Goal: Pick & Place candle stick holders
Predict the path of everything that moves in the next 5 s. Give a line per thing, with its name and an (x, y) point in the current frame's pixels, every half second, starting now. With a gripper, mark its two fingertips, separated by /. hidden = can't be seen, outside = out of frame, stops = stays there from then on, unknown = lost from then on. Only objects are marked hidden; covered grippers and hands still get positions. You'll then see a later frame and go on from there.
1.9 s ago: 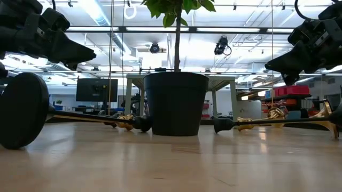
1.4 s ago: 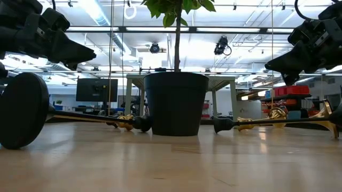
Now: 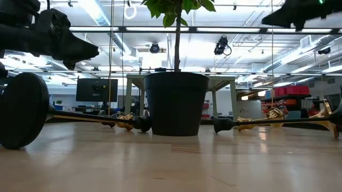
short gold candlestick holder: (261, 120) (261, 120) (261, 120) (261, 120) (261, 120) (261, 120) (262, 120) (262, 121) (262, 118) (259, 103) (256, 88)
robot's right gripper: (261, 22)/(261, 23) (259, 53)/(261, 48) (257, 82)/(255, 78) (264, 106)/(261, 100) (261, 110)/(258, 103) (264, 120)/(261, 113) (263, 124)/(260, 118) (261, 121)/(261, 121) (265, 123)/(265, 122) (266, 114)/(266, 114) (268, 91)/(268, 91)

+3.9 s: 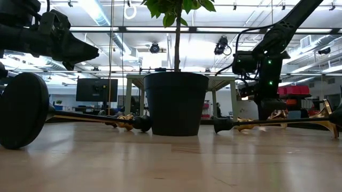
short gold candlestick holder: (262, 121) (260, 106) (257, 91) (243, 71) (222, 56) (210, 56) (207, 63) (204, 68) stops
robot's right gripper: (264, 122)/(264, 122) (267, 117)/(267, 117) (269, 96)/(269, 96) (242, 72)/(242, 72) (218, 51)/(218, 51) (208, 57)/(208, 57) (204, 65)/(204, 65) (202, 71)/(202, 71) (202, 71)/(203, 71) (202, 70)/(204, 71) (203, 68)/(207, 69)

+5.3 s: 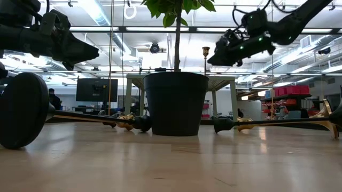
gold candlestick holder: (290, 122) (290, 122) (290, 122) (290, 122) (290, 122) (290, 122) (290, 122) (290, 122) (290, 122) (289, 122) (280, 101)
robot's right gripper: (207, 62)/(212, 63) (229, 61)/(232, 63) (262, 60)/(262, 66) (280, 88)/(279, 91) (279, 108)/(278, 109) (272, 121)/(271, 120) (270, 130)/(269, 128) (269, 134)/(268, 131) (268, 133)/(268, 132) (269, 133)/(269, 133) (257, 108)/(257, 108)

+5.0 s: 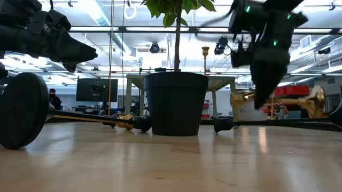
gold candlestick holder: (280, 101) (260, 66) (241, 38) (228, 26) (223, 29) (221, 42) (213, 51) (207, 59) (208, 61) stops
robot's right gripper: (257, 108)/(257, 108) (236, 57)/(236, 57) (225, 35)/(226, 35) (216, 13)/(216, 13) (219, 20)/(219, 20) (215, 35)/(215, 35) (209, 45)/(209, 46) (201, 53)/(201, 53) (202, 55)/(202, 55) stops

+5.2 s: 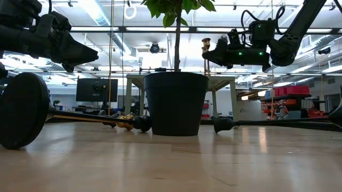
robot's right gripper: (201, 55)/(203, 56) (204, 49)/(206, 51) (211, 43)/(214, 46) (231, 44)/(232, 47) (256, 41)/(253, 48) (279, 74)/(276, 80) (275, 114)/(273, 115) (268, 127)/(266, 127) (271, 116)/(268, 120) (277, 133)/(274, 134) (275, 138)/(273, 138)

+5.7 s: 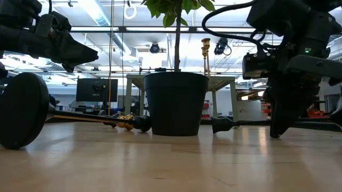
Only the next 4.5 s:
black candlestick holder: (284, 122) (270, 89) (252, 53) (235, 38) (218, 26) (204, 26) (194, 26) (187, 28) stops
robot's left gripper: (99, 58)/(98, 55) (99, 58)/(98, 55) (101, 44)/(100, 40) (100, 37)/(101, 33) (102, 36)/(103, 33) (121, 31)/(123, 28) (145, 34)/(146, 31) (155, 18)/(156, 15) (168, 15)/(168, 11) (178, 15)/(178, 7)
robot's right gripper: (272, 138)/(272, 138) (254, 100)/(254, 100) (237, 57)/(237, 57) (220, 38)/(220, 38) (203, 22)/(203, 22) (192, 20)/(192, 20) (181, 19)/(181, 19) (176, 22)/(176, 22) (178, 20)/(178, 20) (179, 20)/(179, 20)

